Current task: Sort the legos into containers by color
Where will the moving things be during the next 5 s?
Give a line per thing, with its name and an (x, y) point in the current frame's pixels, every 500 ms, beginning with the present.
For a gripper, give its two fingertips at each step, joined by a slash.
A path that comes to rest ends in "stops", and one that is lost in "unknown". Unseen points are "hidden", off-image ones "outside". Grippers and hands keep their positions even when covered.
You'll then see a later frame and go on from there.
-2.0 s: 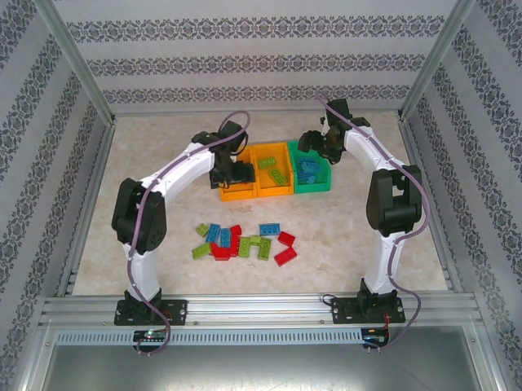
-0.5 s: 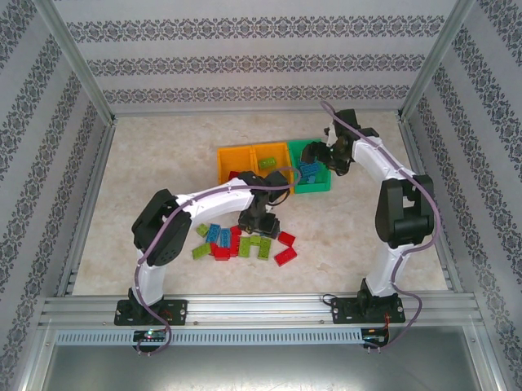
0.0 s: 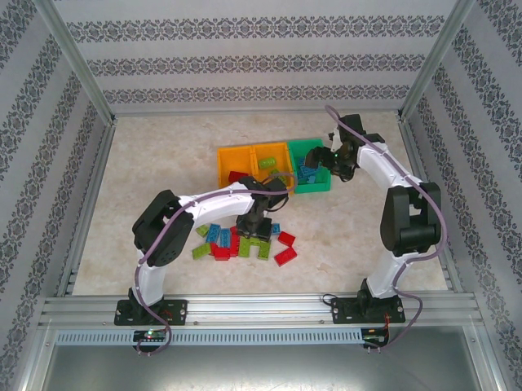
small green lego brick: (255, 240) (255, 240) hidden hidden hidden hidden (265, 180) stops
short red lego brick: (286, 239) (286, 239) (286, 239) (287, 239) (287, 239) (287, 239) (287, 239) hidden hidden hidden (245, 168)
robot's left gripper: (248, 237)/(262, 241) (249, 238)/(258, 240) (252, 224)/(261, 226) (262, 181)/(270, 182) (262, 165)/(271, 165) (261, 164)/(278, 162) (249, 163)/(276, 159) (237, 160)/(263, 152) (220, 164)/(246, 154) (211, 170)/(238, 159) (189, 187)/(216, 174)
robot's right gripper: (310, 166)/(332, 173) (310, 166)/(332, 173) (310, 166)/(332, 173) (311, 169)/(333, 176) (298, 200)/(319, 200) (283, 234)/(302, 224) (281, 246)/(296, 233) (282, 245)/(295, 232) (290, 240)/(297, 234) (276, 198)/(282, 196) (243, 168)/(248, 169)

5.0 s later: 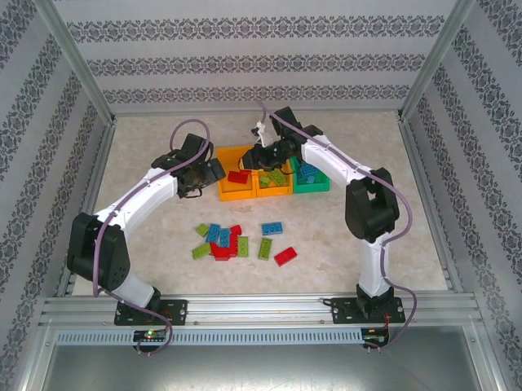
short red lego brick: (245, 168) (239, 174) (232, 181) (228, 185) stops
blue lego brick: (272, 228) (272, 228) (272, 228) (271, 228) (270, 230) (270, 229) (296, 190) (306, 160) (305, 156) hidden (306, 159)
robot's left gripper: (190, 186)/(216, 174) (186, 205)/(213, 191) (196, 215)/(223, 202) (193, 216)/(220, 204) (194, 210)/(222, 203) (189, 211)/(217, 204) (188, 213)/(216, 205) (192, 214)/(219, 205) (198, 214)/(225, 207) (203, 225)/(230, 223) (194, 229)/(221, 227)
robot's right gripper: (243, 168)/(248, 169) (235, 161)/(248, 167) (246, 172)/(265, 176) (263, 212)/(288, 209) (257, 230)/(283, 226) (261, 232)/(279, 229) (286, 183)/(304, 186) (301, 147)/(317, 155) (296, 147)/(318, 157) (290, 170)/(312, 177) (261, 221)/(283, 224)

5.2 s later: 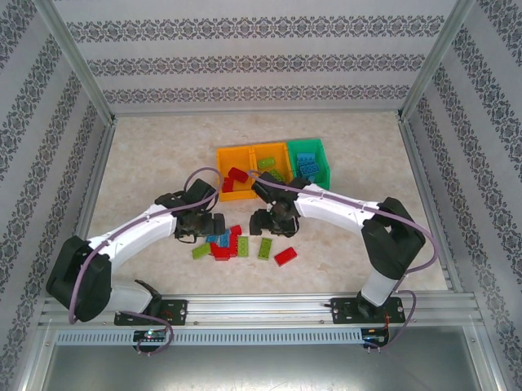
long green lego brick: (265, 248) (265, 248) (264, 248) (269, 230) (278, 169) (272, 152) (271, 156) (270, 160) stops
long red lego brick: (285, 257) (285, 257) (285, 257) (285, 257) (285, 257) (285, 257) (285, 257) (285, 257) (285, 256) (285, 256) (282, 247)
robot's left gripper: (190, 230)/(218, 229) (184, 233)/(212, 231) (182, 231)/(211, 229) (180, 230)/(209, 227) (194, 215)/(222, 214) (247, 204)/(272, 216) (269, 222)/(288, 238) (275, 238)/(288, 258) (277, 247)/(287, 267) (276, 248)/(283, 261) (276, 245)/(280, 253)
robot's right gripper: (257, 233)/(278, 234) (257, 246)/(276, 247) (256, 249)/(273, 249) (263, 235)/(272, 236) (275, 160)/(284, 163) (270, 143)/(281, 147) (275, 147)/(292, 153) (308, 162)/(330, 172) (326, 180)/(351, 193) (328, 183)/(352, 196) (328, 184)/(352, 197)

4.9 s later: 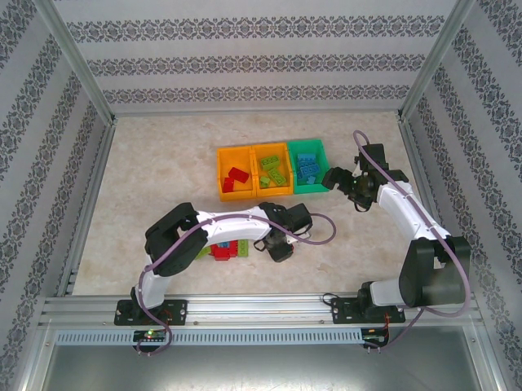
long red lego brick: (283, 251) (276, 229) (243, 180) (243, 174) (242, 169) stops
robot's left gripper: (276, 247)/(281, 255) (269, 228)/(275, 235) (239, 189)/(247, 191) (230, 161)/(242, 161) (219, 165)/(245, 163) (201, 174)/(230, 171) (198, 176)/(227, 174) (191, 182)/(220, 179) (170, 210)/(198, 201) (158, 223)/(180, 204) (160, 225)/(181, 206)
robot's right gripper: (328, 184)/(352, 197) (326, 183)/(349, 197) (297, 196)/(321, 202) (271, 215)/(297, 213) (245, 243)/(268, 234) (249, 249)/(268, 241) (272, 240)/(290, 235) (246, 243)/(265, 238) (223, 246)/(241, 230) (206, 259)/(208, 234) (201, 261)/(199, 238)

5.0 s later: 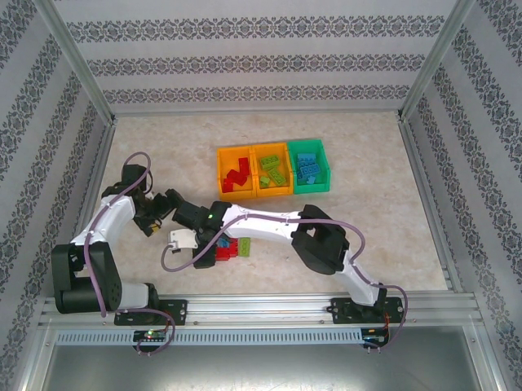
long green lego brick: hidden hidden hidden (214, 208) (227, 200) (249, 188) (270, 176) (274, 173) stops
small green lego brick: hidden hidden hidden (202, 230) (202, 230) (202, 230) (202, 230) (202, 230) (201, 231) (216, 218) (242, 194)
robot's left gripper: (160, 226)/(181, 206) (159, 226)/(180, 206) (160, 226)/(180, 207) (160, 226)/(180, 207) (162, 226)/(184, 208) (176, 241)/(199, 223) (183, 244)/(204, 226) (191, 239)/(209, 223) (195, 236)/(206, 226) (198, 229)/(204, 223) (235, 164)/(242, 160)
robot's right gripper: (201, 261)/(199, 238) (203, 262)/(201, 246) (201, 258)/(200, 249) (200, 237)/(202, 228) (250, 174)/(257, 170) (267, 165)/(275, 165) (267, 169)/(281, 168) (265, 164)/(285, 163) (276, 162)/(297, 162) (296, 171)/(318, 173) (303, 192)/(325, 194)

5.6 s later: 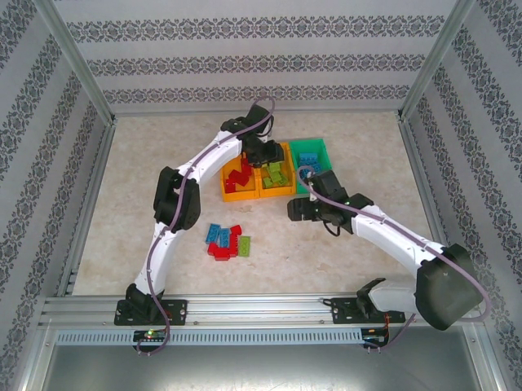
long green lego brick: (245, 246) (245, 246) (245, 246) hidden hidden hidden hidden (276, 176) stops
robot's left gripper: (267, 164)/(279, 161) (253, 160)/(279, 155) (218, 167)/(243, 157) (211, 174)/(235, 162) (208, 177)/(232, 166) (207, 181)/(231, 169) (200, 192)/(225, 180) (206, 206)/(232, 200) (227, 222)/(248, 219) (232, 232)/(251, 229) (229, 233)/(249, 230)
robot's right gripper: (293, 209)/(315, 208) (253, 248)/(269, 226) (244, 262)/(251, 236) (243, 261)/(247, 236) (245, 254)/(248, 238) (259, 235)/(267, 221) (261, 182)/(274, 175) (270, 168)/(285, 167) (267, 165)/(288, 166) (267, 163)/(290, 165) (270, 161)/(293, 163)

